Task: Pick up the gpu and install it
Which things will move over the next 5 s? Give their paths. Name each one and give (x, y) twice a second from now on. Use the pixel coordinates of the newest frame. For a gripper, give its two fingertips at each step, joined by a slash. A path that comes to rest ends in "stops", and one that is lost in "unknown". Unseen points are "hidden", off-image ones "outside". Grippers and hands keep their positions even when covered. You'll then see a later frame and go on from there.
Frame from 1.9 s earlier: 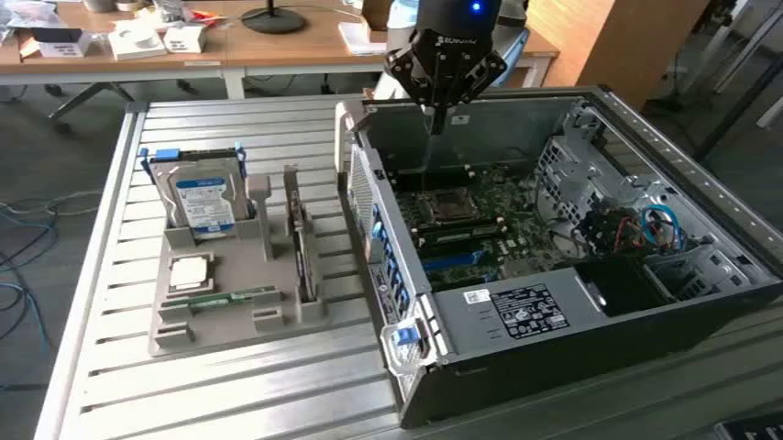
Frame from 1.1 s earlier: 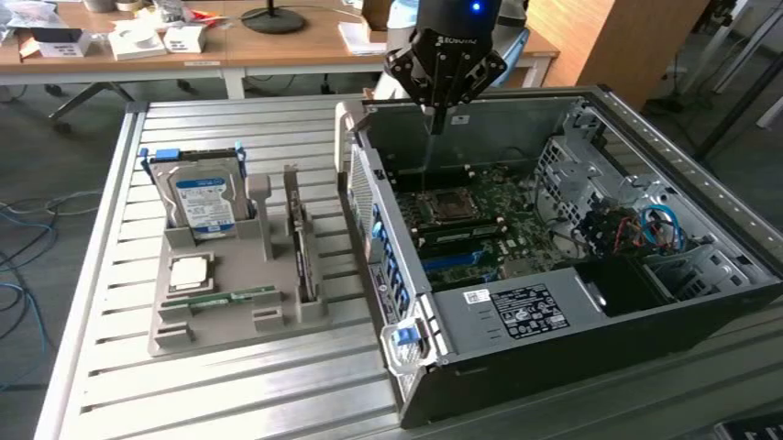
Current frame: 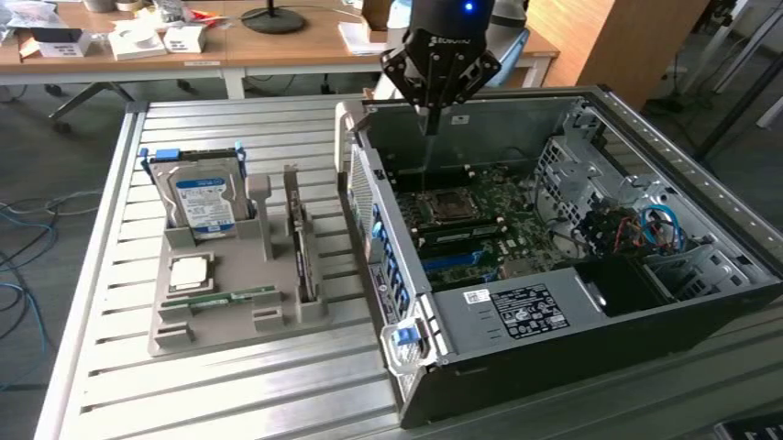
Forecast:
gripper: (429, 130)/(428, 130) (420, 130)/(420, 130) (412, 131)/(412, 131) (407, 131)/(406, 131) (400, 132)/(400, 132) (393, 133)/(393, 133) (387, 134)/(386, 134) (381, 134)/(381, 134) (376, 135)/(376, 135) (372, 135)/(371, 135) (368, 136)/(368, 136)

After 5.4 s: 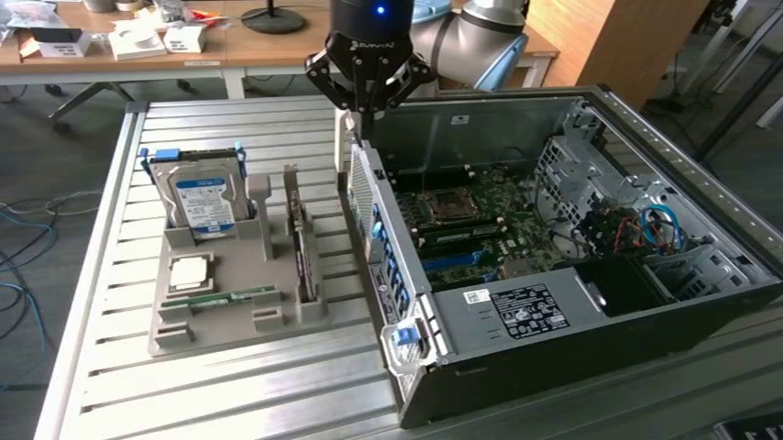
gripper: (365, 136)/(365, 136) (364, 136)/(363, 136) (364, 136)/(363, 136) (362, 136)/(361, 137) (357, 137)/(357, 137) (349, 138)/(348, 138) (338, 139)/(337, 139) (326, 139)/(326, 139) (317, 140)/(316, 140) (307, 142)/(306, 142) (300, 142)/(300, 142)

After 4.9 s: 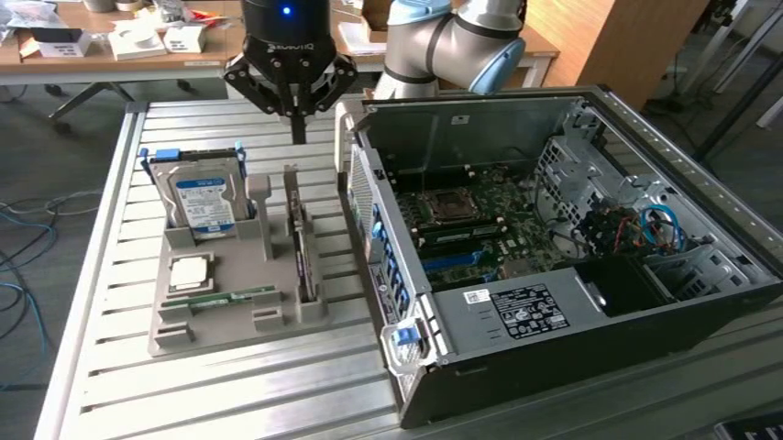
gripper: (300, 142)/(300, 142) (300, 142)/(300, 142) (299, 146)/(299, 146) (296, 150)/(295, 150) (292, 154)/(291, 154) (289, 158)/(289, 158) (290, 163)/(289, 163) (291, 169)/(291, 169) stops

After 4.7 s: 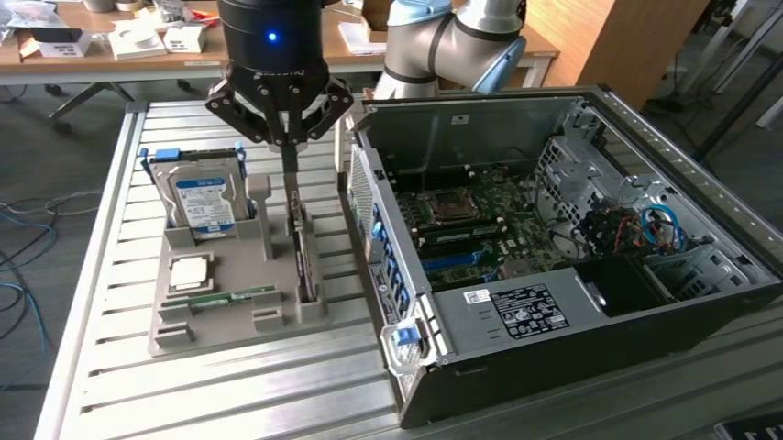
gripper: (293, 171)/(292, 171) (293, 171)/(293, 171) (294, 171)/(293, 171) (294, 171)/(293, 171) (294, 171)/(293, 171) (302, 170)/(284, 172) (309, 169)/(278, 172) (309, 174)/(278, 176) (309, 180)/(279, 183) (310, 186)/(280, 189) (310, 187)/(280, 190)

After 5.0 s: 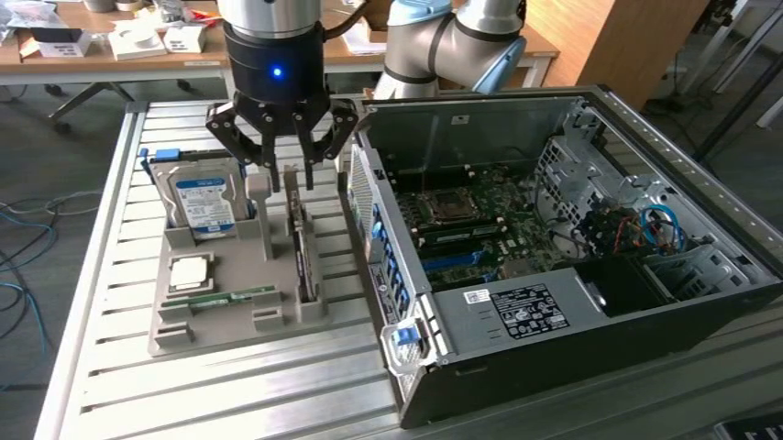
gripper: (310, 187)/(280, 190) (311, 187)/(280, 190) (316, 186)/(274, 190) (316, 191)/(275, 195) (316, 197)/(276, 200) (317, 202)/(277, 206) (317, 205)/(277, 209) (318, 210)/(278, 213) (318, 214)/(278, 218) (318, 220)/(279, 224) (319, 225)/(280, 229)

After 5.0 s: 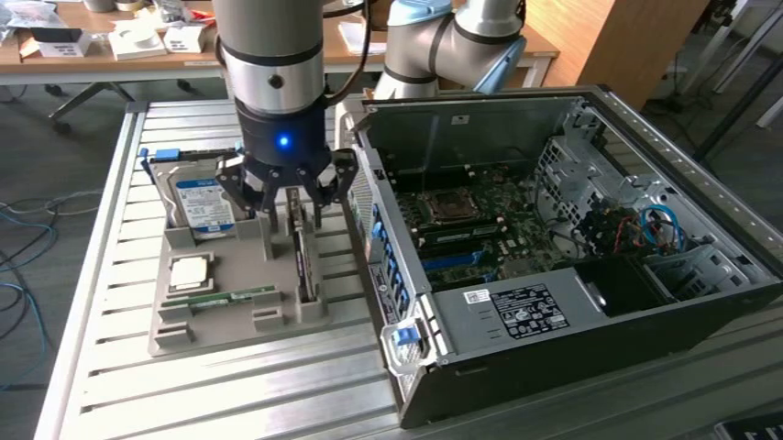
gripper: (319, 225)/(280, 229) (319, 226)/(280, 230) (319, 227)/(281, 231) (319, 231)/(281, 235) (319, 236)/(282, 240) (320, 241)/(283, 245) (320, 245)/(284, 249) stops

